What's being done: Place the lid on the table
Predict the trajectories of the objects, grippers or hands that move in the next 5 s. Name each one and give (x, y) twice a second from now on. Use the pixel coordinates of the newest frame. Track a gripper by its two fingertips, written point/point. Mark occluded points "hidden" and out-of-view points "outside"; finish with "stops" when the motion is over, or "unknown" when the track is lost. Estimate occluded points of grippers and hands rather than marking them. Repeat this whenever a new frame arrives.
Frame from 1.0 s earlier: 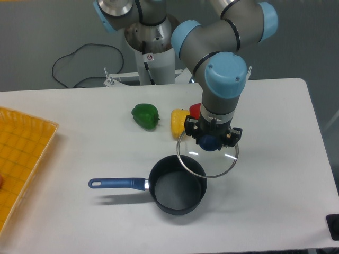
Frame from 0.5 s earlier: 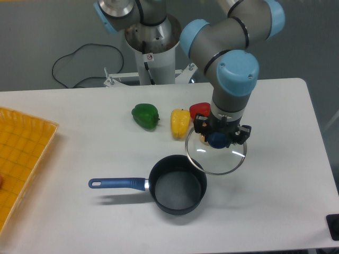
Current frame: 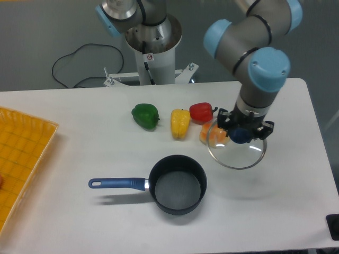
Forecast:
glass lid with blue knob: (237, 144) (248, 150) (251, 160) (247, 167) (242, 170) (241, 173) (240, 175) (240, 178) (239, 179) stops
gripper: (247, 140)/(231, 136) (260, 148)/(245, 143) (261, 158)/(246, 153) (258, 165)/(244, 160) (251, 169)/(237, 163) (251, 172)/(236, 167) (251, 176)/(237, 171) (250, 177)/(235, 172) stops

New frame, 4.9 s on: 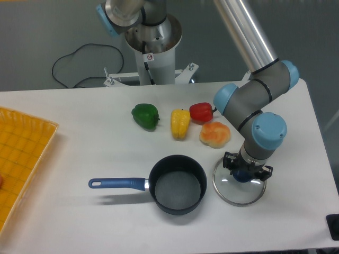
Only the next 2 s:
gripper: (250, 180)/(234, 174) (249, 181)/(234, 175) (254, 181)/(231, 173) (254, 179)/(227, 169) (258, 166)/(230, 154)

